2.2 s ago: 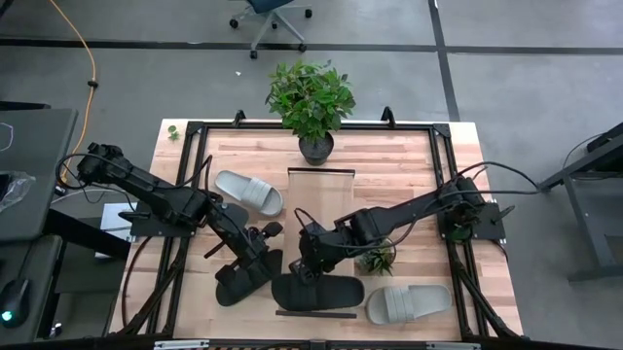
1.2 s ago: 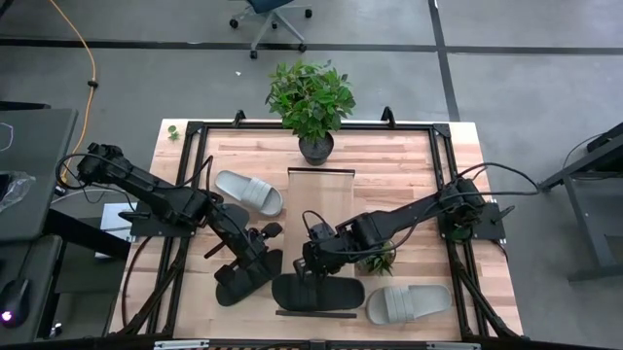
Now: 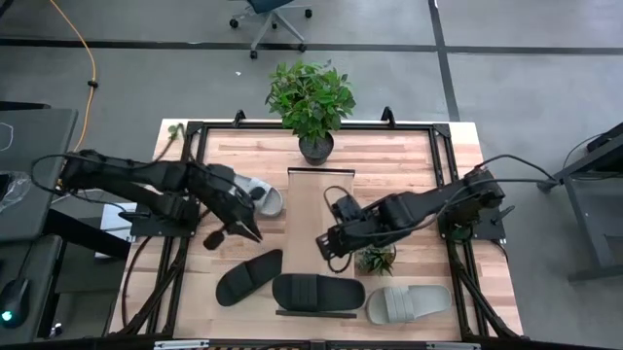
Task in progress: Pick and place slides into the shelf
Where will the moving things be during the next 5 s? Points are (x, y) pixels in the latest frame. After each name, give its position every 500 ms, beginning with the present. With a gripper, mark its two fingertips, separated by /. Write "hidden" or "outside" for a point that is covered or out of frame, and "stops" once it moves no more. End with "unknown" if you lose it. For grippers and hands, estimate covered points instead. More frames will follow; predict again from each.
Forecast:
robot's left gripper: (261, 240)/(259, 242) (226, 235)/(225, 236) (210, 251)/(209, 252) (208, 264)/(208, 265) (217, 276)/(217, 277) (229, 272)/(230, 274) (223, 277)/(224, 279) (216, 283)/(216, 285) (222, 292)/(222, 294) (218, 290)/(217, 290) (223, 284)/(223, 285)
robot's right gripper: (334, 235)/(334, 235) (358, 215)/(358, 214) (361, 214)/(361, 214) (365, 210)/(365, 210) (369, 201)/(369, 201) (369, 203)/(369, 203) (369, 205)/(369, 205) (369, 205)/(369, 205) (368, 203)/(369, 203) (368, 201)/(368, 201) (368, 198)/(368, 198)

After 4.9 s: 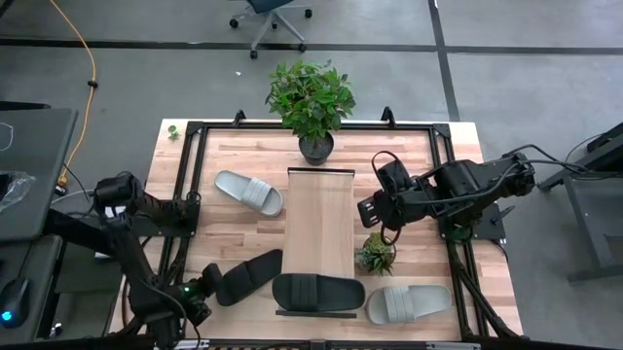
black slide sandal: (249, 277) (249, 277) (249, 277) (249, 277) (249, 277) (250, 277) (251, 275) (251, 275) (250, 274) (244, 270) (237, 261)
robot's left gripper: (221, 285)/(220, 286) (226, 285)/(226, 285) (233, 288)/(228, 294) (233, 285)/(227, 292) (234, 283)/(228, 289) (242, 276)/(236, 283) (245, 273)/(239, 280) (243, 277)/(241, 279) (240, 278)/(240, 278) (233, 270)/(233, 270) (225, 258)/(225, 258)

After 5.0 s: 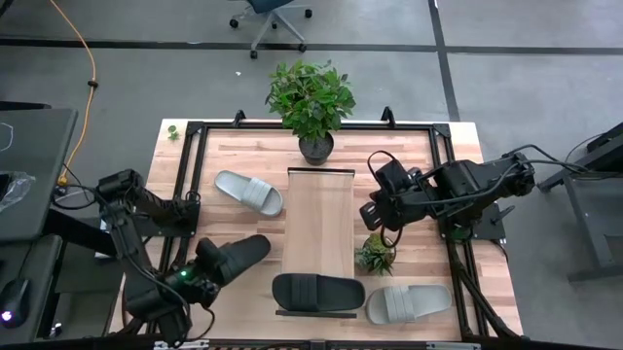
black slide sandal: (237, 261) (243, 261) (237, 259) (241, 229) (257, 224) (272, 218) (286, 215) (298, 216) (310, 218) (316, 213) (320, 215)
robot's left gripper: (225, 258)/(225, 258) (233, 255)/(233, 255) (228, 248)/(227, 248) (229, 218)/(229, 218) (245, 200)/(245, 200) (257, 206)/(257, 206) (279, 209)/(279, 209) (302, 210)/(302, 210) (304, 210)/(304, 210) (304, 208)/(304, 208) (312, 209)/(312, 209)
robot's right gripper: (370, 196)/(370, 196) (375, 197)/(375, 197) (375, 198)/(375, 198) (375, 197)/(375, 197) (371, 197)/(371, 197) (355, 213)/(362, 210) (364, 201)/(362, 203) (364, 205)/(361, 207) (363, 210)/(360, 214) stops

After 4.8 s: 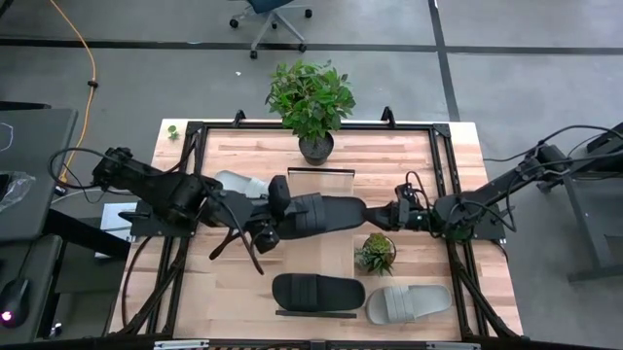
black slide sandal: (317, 216) (323, 213) (323, 212) (325, 209) (334, 208) (334, 217) (327, 227) (332, 228) (329, 232) (324, 242) (318, 251)
robot's left gripper: (307, 210)/(307, 210) (312, 205)/(312, 205) (313, 205)/(312, 205) (312, 195)/(305, 203) (299, 180)/(292, 195) (279, 180)/(276, 195) (271, 193)/(268, 205) (269, 201)/(266, 210) (269, 201)/(265, 210) (266, 208)/(263, 217) (262, 212)/(259, 221)
robot's right gripper: (361, 210)/(359, 214) (359, 211)/(357, 213) (359, 209)/(358, 210) (359, 206)/(359, 206) (371, 204)/(370, 205) (370, 217)/(370, 217) (359, 228)/(359, 229) (367, 233)/(367, 234) (363, 238)/(363, 239) (352, 251)/(352, 253) (350, 257)/(351, 258)

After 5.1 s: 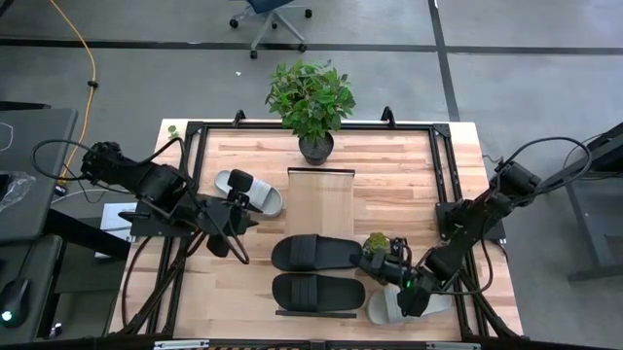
robot's right gripper: (350, 257)/(351, 259) (351, 261)/(352, 262) (351, 264)/(352, 265) (352, 266)/(355, 269) (354, 265)/(357, 268) (358, 266)/(362, 269) (365, 266)/(370, 267) (391, 285)/(399, 284) (423, 282)/(433, 278) (438, 245)/(445, 243) (417, 284)/(423, 283)

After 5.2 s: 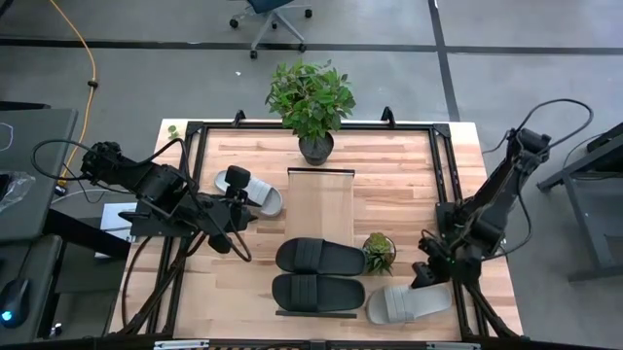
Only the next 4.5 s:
light grey slide sandal: (408, 303) (408, 303) (408, 303) (408, 303) (407, 303) (408, 312) (411, 325) (406, 313) (390, 271) (380, 219)
robot's right gripper: (412, 288)/(419, 287) (410, 301)/(417, 300) (410, 303)/(417, 302) (405, 304)/(412, 302) (395, 311)/(400, 310) (401, 320)/(401, 320) (403, 339)/(403, 339) (397, 325)/(397, 325) (382, 283)/(382, 283) (374, 231)/(374, 231)

